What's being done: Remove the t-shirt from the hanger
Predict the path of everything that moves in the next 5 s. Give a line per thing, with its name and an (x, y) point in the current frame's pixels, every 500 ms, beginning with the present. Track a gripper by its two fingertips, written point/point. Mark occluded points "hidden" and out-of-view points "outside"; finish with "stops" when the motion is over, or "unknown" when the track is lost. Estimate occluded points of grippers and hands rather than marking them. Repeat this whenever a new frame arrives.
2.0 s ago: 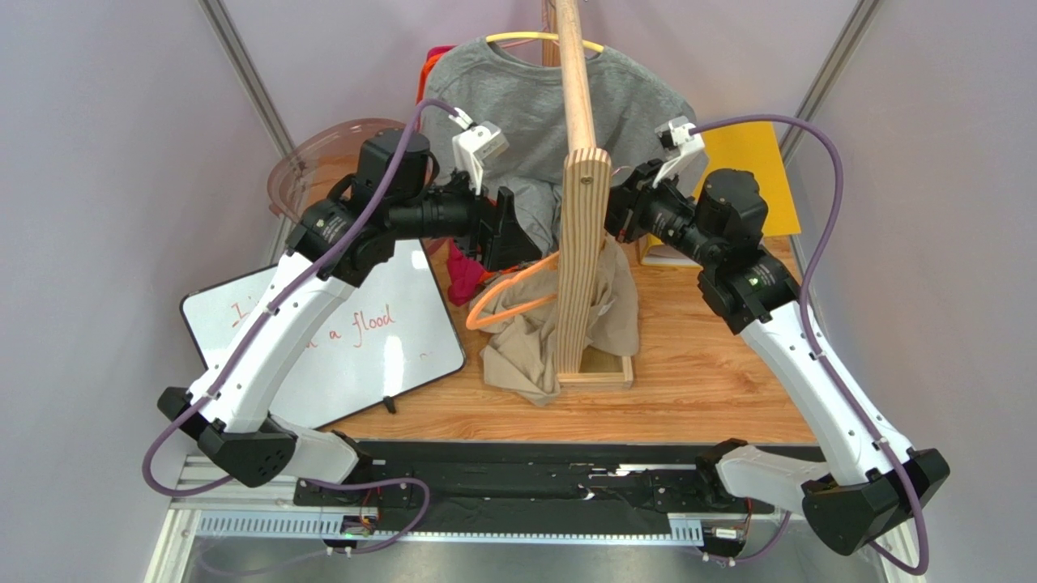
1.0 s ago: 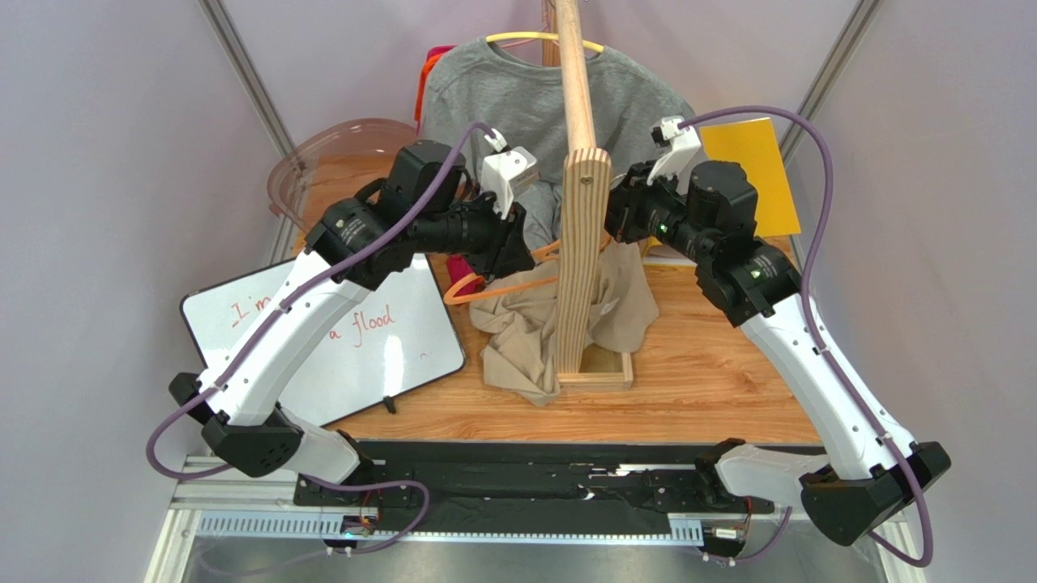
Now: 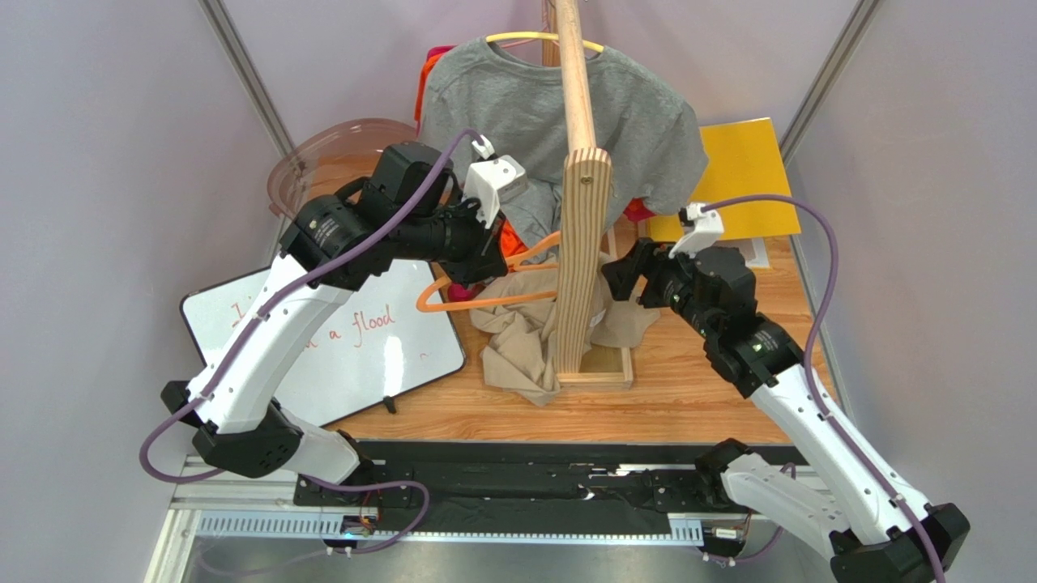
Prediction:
orange hanger: (518, 274) (512, 278) (507, 273) (463, 275) (504, 242) (524, 247) (593, 234) (549, 248) (574, 237) (551, 252) (567, 244)
robot's left gripper: (507, 270)/(507, 270) (501, 275)/(501, 275) (484, 277)/(484, 277) (417, 291)/(417, 291) (449, 232)/(449, 232) (482, 259)/(482, 259) (411, 244)/(445, 270) (379, 298)/(408, 296) (469, 331)/(488, 330) (510, 345)/(534, 339) (524, 339)/(550, 328)
robot's right gripper: (603, 267)/(639, 267) (582, 264)/(606, 259) (637, 257)/(637, 257) (670, 265)/(670, 265) (671, 265)/(671, 265) (669, 265)/(669, 265) (660, 266)/(660, 266) (645, 267)/(645, 267) (592, 318)/(605, 321) (574, 330)/(602, 338) (557, 337)/(563, 339)

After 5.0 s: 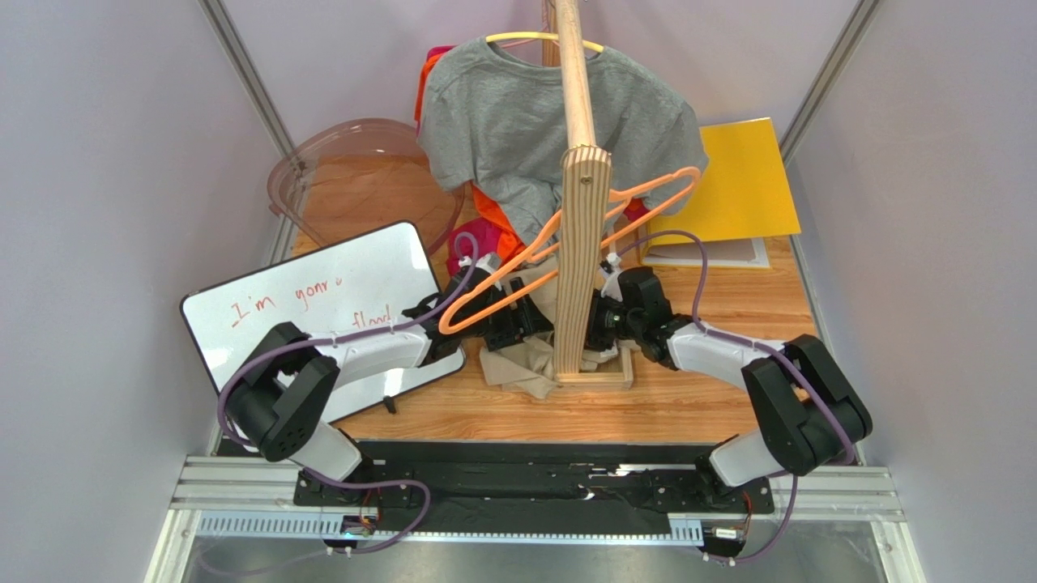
beige t-shirt: (548, 330) (551, 333) (556, 330) (553, 326) (540, 315) (503, 286) (434, 203) (378, 137) (328, 94) (386, 169) (394, 200)
robot's left gripper: (525, 337)/(551, 326) (542, 337)/(569, 325) (553, 334)/(554, 333) (540, 315)/(540, 315) (493, 288)/(493, 288) (449, 239)/(449, 239) (391, 118)/(391, 118) (312, 13)/(312, 13) outside (371, 116)/(371, 116) (347, 166)/(376, 138)
robot's right gripper: (551, 336)/(557, 339) (580, 322)/(609, 330) (621, 319)/(661, 331) (624, 322)/(664, 334) (622, 323)/(662, 334) (622, 323)/(662, 334) (626, 322)/(666, 333) stops

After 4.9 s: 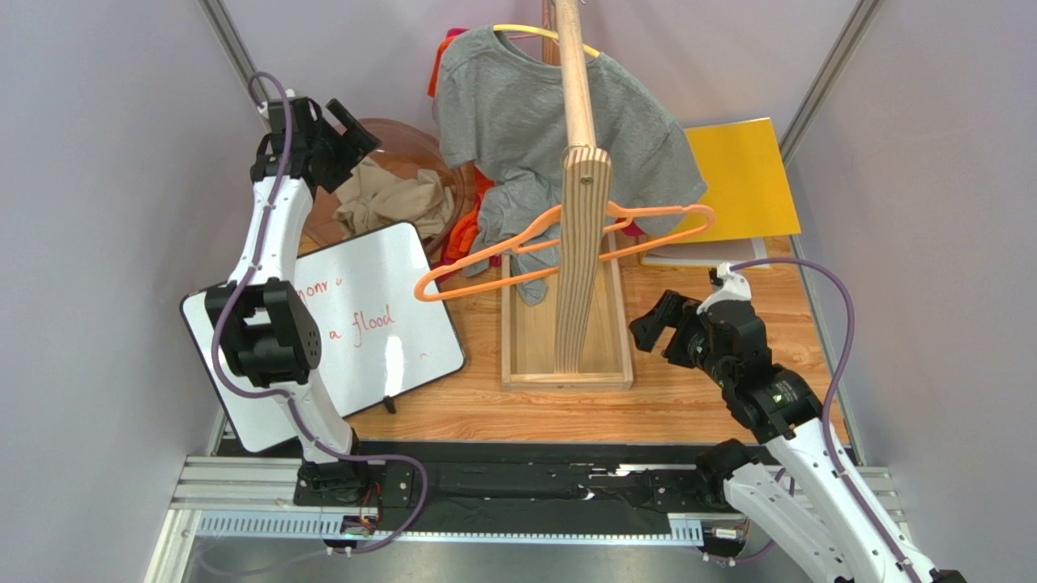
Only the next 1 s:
robot's left gripper: (352, 171)/(378, 142) (375, 182)/(408, 161) (474, 317)/(506, 313)

